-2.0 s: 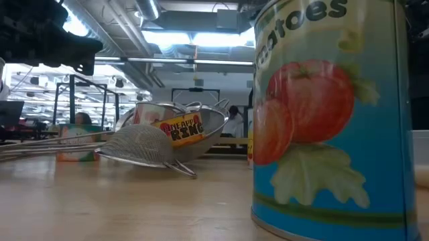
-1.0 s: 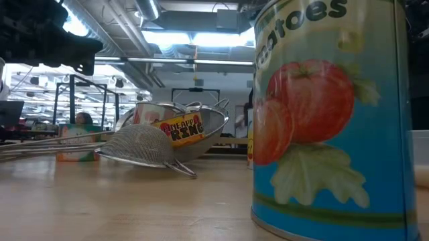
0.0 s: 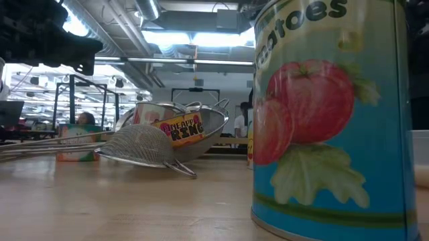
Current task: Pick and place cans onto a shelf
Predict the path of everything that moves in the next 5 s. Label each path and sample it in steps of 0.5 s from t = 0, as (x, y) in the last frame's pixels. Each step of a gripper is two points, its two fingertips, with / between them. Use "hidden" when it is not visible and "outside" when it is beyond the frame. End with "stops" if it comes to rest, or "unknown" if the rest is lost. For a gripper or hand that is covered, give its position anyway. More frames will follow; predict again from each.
robot's right gripper: (347, 52)/(341, 58) (356, 23)/(338, 42) (335, 26)/(328, 42) (316, 65)/(324, 72) (313, 99)/(322, 103) (312, 113)/(322, 116) (312, 126)/(322, 127) (317, 128)/(321, 128) (319, 128)/(319, 128) (317, 112)/(317, 112) (294, 52)/(294, 52)

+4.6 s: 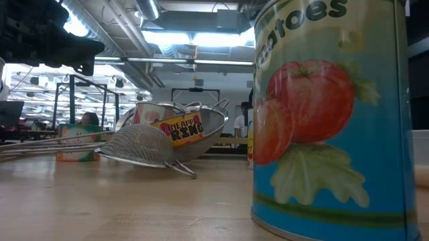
green fruit can: hidden hidden hidden hidden (221, 86) (223, 106) (226, 116) (230, 119) stops
robot's right gripper: (314, 103)/(314, 103) (291, 40)/(291, 40) (258, 18)/(258, 18) (227, 50)/(227, 50) (222, 71)/(222, 71) (222, 90)/(222, 90) (223, 101)/(223, 101) (228, 103)/(228, 103) stops

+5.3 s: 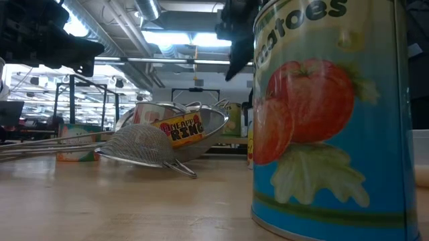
yellow-brown peaches can: hidden hidden hidden hidden hidden hidden hidden hidden hidden (256, 23) (242, 12)
robot's right gripper: (227, 78)/(226, 80) (256, 43)/(253, 49) (302, 42)/(296, 46) (291, 71)/(287, 74) (282, 101)/(280, 101) (280, 110)/(279, 110) (278, 122)/(279, 121) (279, 122)/(279, 122) (289, 107)/(289, 107) (274, 39)/(274, 39) outside

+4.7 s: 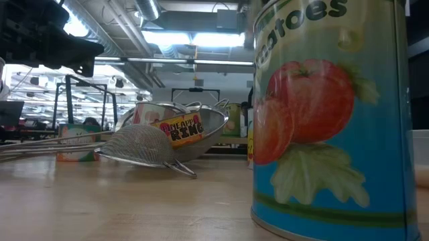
yellow-brown peaches can: (256, 23) (232, 4) (222, 60) (223, 103) (224, 106) (225, 110) (225, 113) (222, 115) stops
robot's left gripper: (101, 47)/(101, 47) (101, 47)/(101, 47) (101, 47)/(101, 47) (101, 48)/(101, 48) (101, 48)/(101, 48) (101, 48)/(101, 48) (101, 48)/(101, 48) (101, 48)/(101, 48) (101, 48)/(101, 48) (102, 34)/(102, 34) outside
robot's right gripper: (261, 3)/(261, 3) outside (223, 41)/(223, 41) (219, 86)/(219, 86) (221, 90)/(221, 90) (222, 92)/(222, 92) (221, 95)/(221, 95) (222, 96)/(221, 96) (223, 96)/(222, 96) (225, 92)/(223, 92) (261, 44)/(257, 48)

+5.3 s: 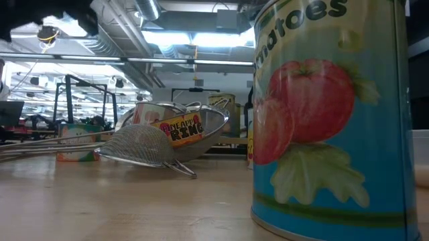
green can with orange picture: hidden hidden hidden hidden hidden hidden hidden hidden hidden (51, 42) (155, 32)
robot's right gripper: (284, 23)/(278, 30) (314, 50)/(308, 57) (317, 54)/(310, 61) stops

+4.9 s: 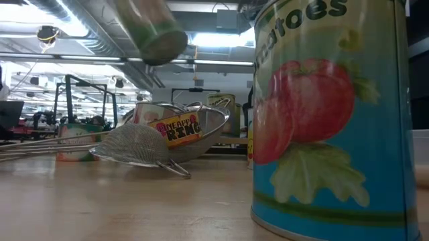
green can with orange picture: (149, 25) (177, 63) (180, 100) (180, 120) (182, 118) stops
robot's left gripper: outside (166, 41)/(166, 41) (173, 84)/(173, 84) (179, 102)/(179, 102) (180, 104)/(180, 104) (176, 103)/(176, 103) (180, 101)/(179, 102) (184, 100)/(183, 101) (191, 63)/(190, 64) outside (92, 1)/outside
robot's right gripper: (317, 54)/(309, 60) (317, 54)/(309, 60) (316, 52)/(307, 59) (315, 52)/(307, 58) (315, 51)/(307, 58) (315, 51)/(307, 58) (315, 52)/(307, 58) (315, 52)/(307, 58) (313, 50)/(305, 57) outside/(284, 0) outside

